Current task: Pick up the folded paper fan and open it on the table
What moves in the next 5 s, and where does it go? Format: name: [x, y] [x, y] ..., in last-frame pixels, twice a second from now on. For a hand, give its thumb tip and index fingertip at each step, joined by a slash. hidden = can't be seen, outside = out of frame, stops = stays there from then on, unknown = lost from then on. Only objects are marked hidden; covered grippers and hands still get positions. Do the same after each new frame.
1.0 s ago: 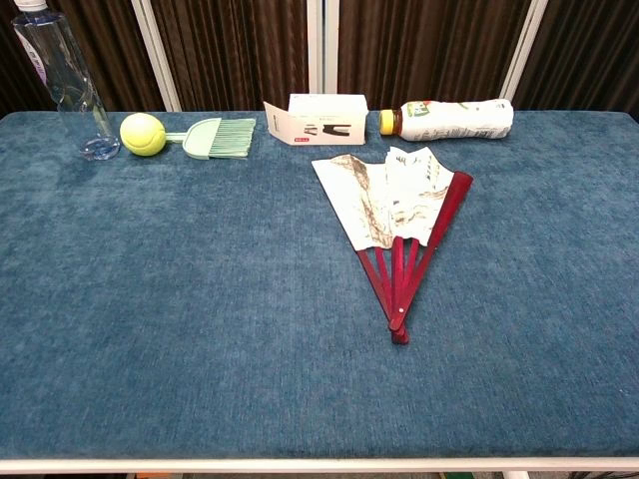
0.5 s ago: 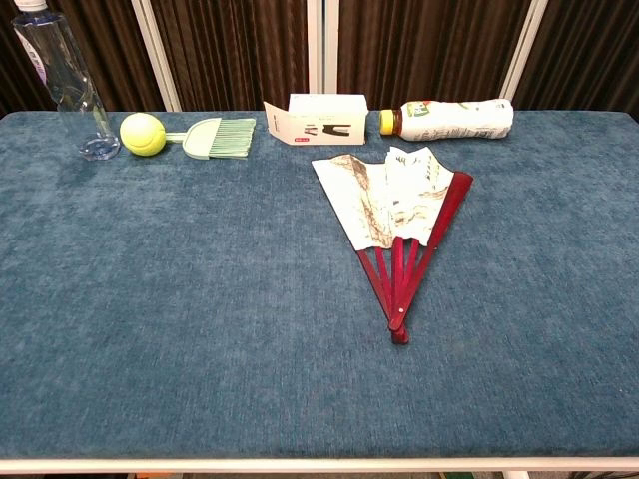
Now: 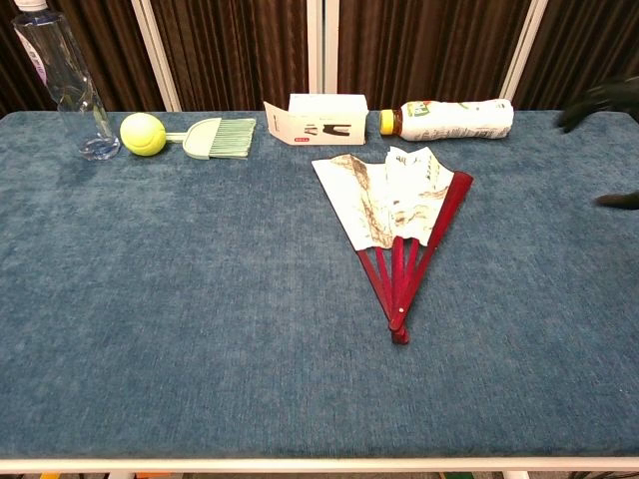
paper folding fan with red ribs: [393, 222] [393, 222] [385, 220] [365, 213] [347, 200] [337, 186] [345, 98] [318, 28] [298, 24] [283, 30] [300, 48]
left robot hand: outside outside outside outside outside outside outside [223, 130]/[238, 71] [278, 105]/[247, 72] [277, 79]/[236, 60] [251, 73]/[222, 65]
right robot hand: [596, 201]/[560, 129] [464, 241]/[439, 181] [429, 240]/[414, 196] [403, 223]/[393, 198] [381, 200]/[372, 187] [368, 176]/[359, 170] [373, 79]/[359, 56] [351, 1]/[341, 0] [323, 0]/[316, 0] [292, 0]/[290, 0] [323, 0]/[324, 0]

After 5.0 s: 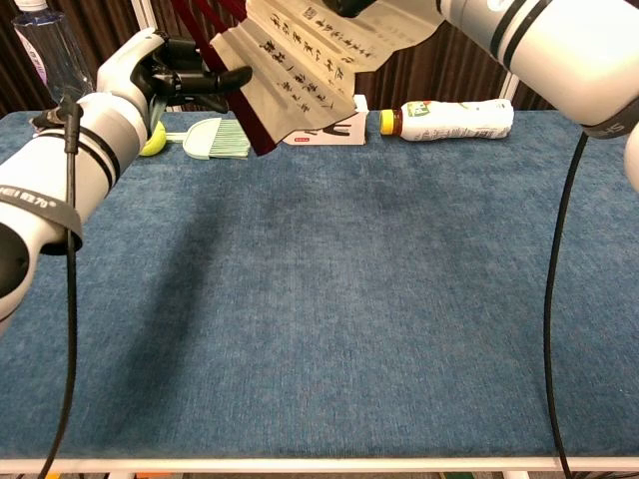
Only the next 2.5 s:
paper folding fan with red ribs: [300, 48] [315, 60] [324, 95] [338, 155] [351, 211] [352, 231]
left robot hand: [251, 73]/[222, 65] [203, 111]/[175, 99] [169, 147]/[146, 135] [174, 198]/[160, 182] [182, 249]/[202, 176] [178, 272]/[233, 178]
right robot hand: [323, 0]/[324, 0] [410, 0]/[405, 0] [486, 54]/[474, 43] [510, 145]/[481, 126] [527, 242]/[485, 147] [578, 243]/[534, 127]

